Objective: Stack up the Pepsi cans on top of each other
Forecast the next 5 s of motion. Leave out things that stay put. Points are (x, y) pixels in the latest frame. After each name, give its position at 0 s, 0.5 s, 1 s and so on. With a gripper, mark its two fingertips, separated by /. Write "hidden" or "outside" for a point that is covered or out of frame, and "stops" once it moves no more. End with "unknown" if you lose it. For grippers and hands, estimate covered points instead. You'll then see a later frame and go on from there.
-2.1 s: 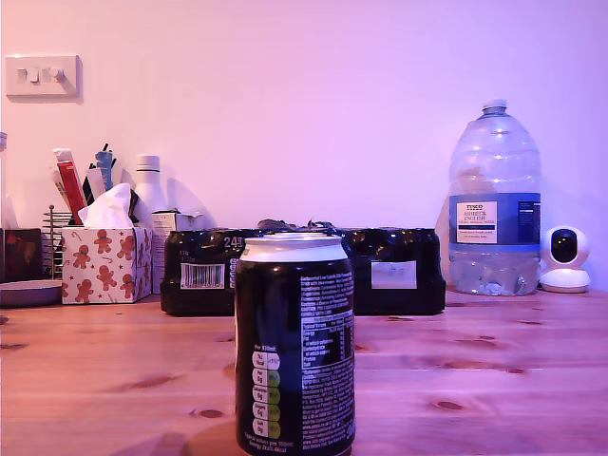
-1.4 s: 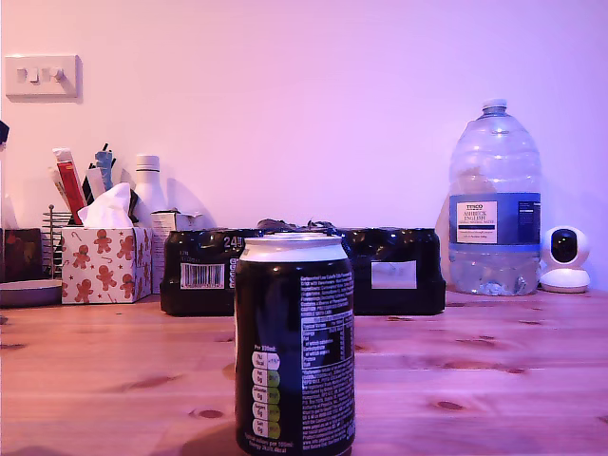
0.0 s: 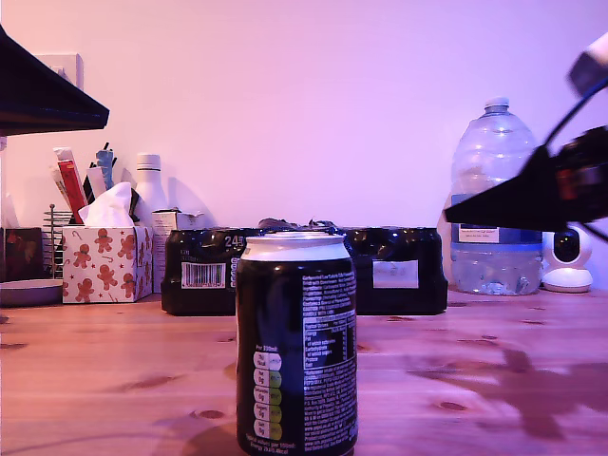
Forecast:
left gripper: (106, 118)/(102, 119) (105, 121)/(101, 122) (104, 123)/(100, 124) (103, 125)/(98, 126) (102, 129)/(97, 130) (99, 137)/(95, 138) (97, 143)/(92, 144) (95, 148)/(91, 149) (95, 149)/(90, 150) stops
right gripper: (445, 215)/(448, 217) (422, 206)/(426, 208) (393, 224)/(398, 226) (365, 242)/(370, 243) (340, 257)/(348, 258) (321, 269)/(333, 268) (306, 281)/(323, 278) (296, 292)/(319, 287) (290, 298)/(314, 292) (283, 296)/(307, 291) (285, 295)/(301, 290)

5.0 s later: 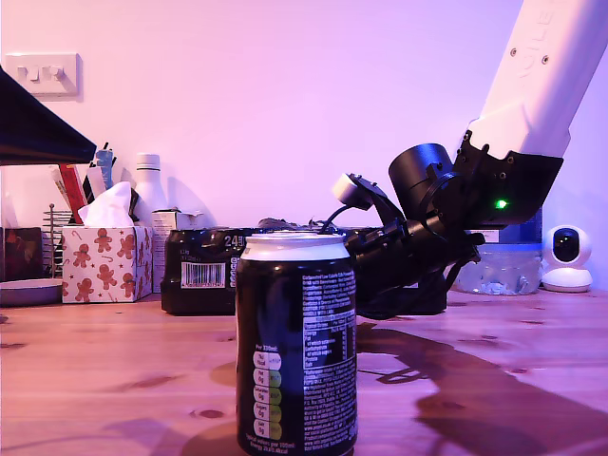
black Pepsi can: hidden hidden (317, 271) (318, 270) (318, 269) (319, 268) (319, 268) (321, 249) (323, 228) (325, 207) (329, 184)
left gripper: (94, 153)/(89, 154) (118, 174)/(109, 178) (162, 205)/(147, 210) (213, 248)/(193, 243) (263, 290)/(239, 276) (313, 331)/(284, 308) (361, 359)/(321, 328) (371, 350)/(327, 321) (381, 339)/(333, 313) (385, 336)/(335, 311) (378, 344)/(331, 318)
right gripper: (285, 295)/(301, 290) (291, 291)/(306, 286) (297, 286)/(312, 282) (298, 284)/(313, 281) (299, 283)/(314, 279) (300, 281)/(314, 278) (300, 281)/(314, 278) (302, 263)/(317, 262) (305, 243)/(319, 243) (307, 222)/(321, 224) (309, 201)/(324, 205)

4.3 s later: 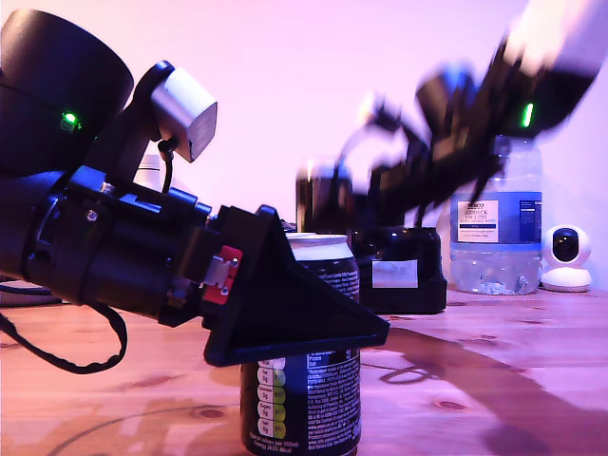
black Pepsi can: (300, 346) (300, 346) (300, 346) (295, 339) (268, 305) (243, 276) (225, 272) (206, 271) (189, 274) (177, 275) (170, 273)
black Pepsi can: (324, 216) (327, 193) (331, 170) (334, 148) (335, 127) (335, 111) (330, 113) (315, 115) (297, 118) (294, 119) (300, 117)
left gripper: (388, 333)/(337, 309) (380, 341)/(333, 316) (373, 349)/(328, 322) (362, 349)/(319, 322) (335, 311)/(292, 292) (310, 279)/(268, 268) (290, 275)/(253, 266) (270, 272)/(235, 266) (250, 275)/(218, 268) (238, 275)/(206, 268) (230, 273)/(199, 267)
right gripper: (306, 231)/(320, 232) (308, 210)/(323, 213) (310, 189)/(326, 194) (312, 168)/(328, 175) (312, 147)/(330, 158) (311, 130)/(331, 144) (305, 130)/(327, 145) (291, 137)/(312, 149) (273, 140)/(295, 154) stops

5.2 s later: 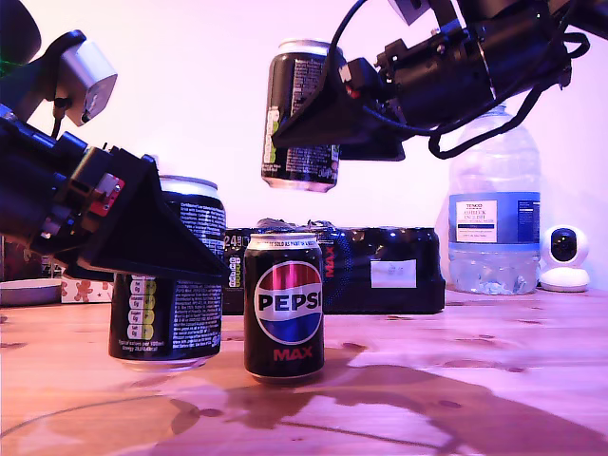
black Pepsi can: (303, 116) (294, 133) (284, 150) (280, 161) (283, 161) (285, 162) (287, 162) stops
right gripper: (274, 141)/(297, 155) (264, 158)/(288, 170) (254, 176)/(279, 186) (249, 188)/(275, 195) (253, 189)/(278, 196) (256, 190)/(281, 196) (257, 190)/(282, 196) (259, 191)/(284, 197) (259, 190)/(285, 197) (260, 190)/(286, 197) (261, 193)/(291, 202)

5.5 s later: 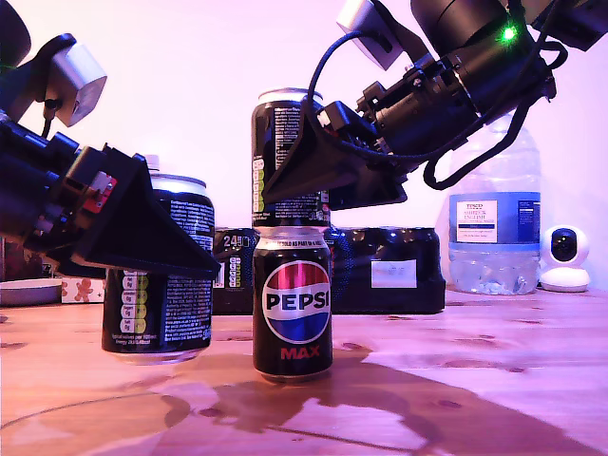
black Pepsi can: (158, 269) (158, 269) (158, 269) (158, 269) (159, 267) (163, 246) (163, 178) (161, 115) (167, 53) (187, 3) (244, 5)
left gripper: (219, 270)/(188, 264) (219, 270)/(188, 264) (219, 270)/(188, 264) (219, 270)/(188, 264) (219, 268)/(189, 262) (222, 246)/(191, 243) (219, 178)/(189, 182) (214, 115)/(186, 127) (219, 52)/(190, 68) (237, 0)/(209, 17) (293, 1)/(264, 12)
right gripper: (261, 197)/(298, 208) (264, 171)/(305, 184) (267, 149)/(310, 165) (269, 122)/(315, 142) (275, 62)/(326, 90) (299, 16)/(350, 44) (377, 21)/(421, 24) (428, 75)/(466, 73) (470, 126)/(501, 124) (500, 165)/(523, 164) (500, 162)/(522, 161)

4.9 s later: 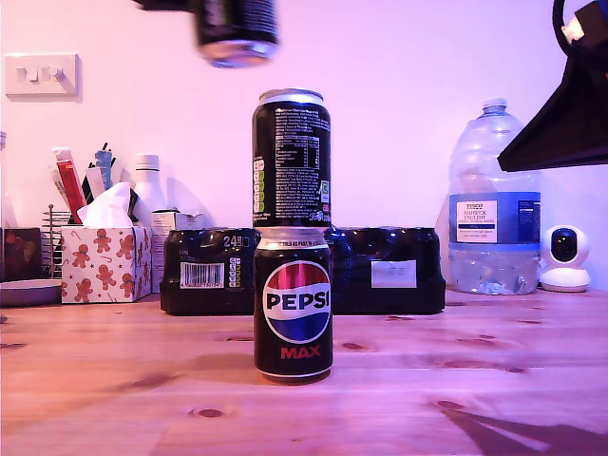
black Pepsi can: (234, 2) (288, 19) (297, 27) (293, 28) stops
left gripper: (282, 0)/(255, 8) (334, 7)/(304, 31) (343, 18)/(312, 42) (340, 22)/(308, 46) (333, 20)/(303, 46) (332, 19)/(302, 46) (334, 18)/(304, 46) (334, 17)/(304, 46) (341, 18)/(307, 47) (341, 19)/(306, 48) (343, 16)/(302, 50)
right gripper: (500, 162)/(523, 162) (499, 162)/(522, 161) (499, 162)/(522, 161) (499, 162)/(522, 161) (499, 161)/(521, 160) (498, 159)/(520, 158) (497, 157)/(520, 156) (495, 152)/(517, 152) (479, 108)/(503, 109) (475, 89)/(499, 91) (475, 89)/(499, 92)

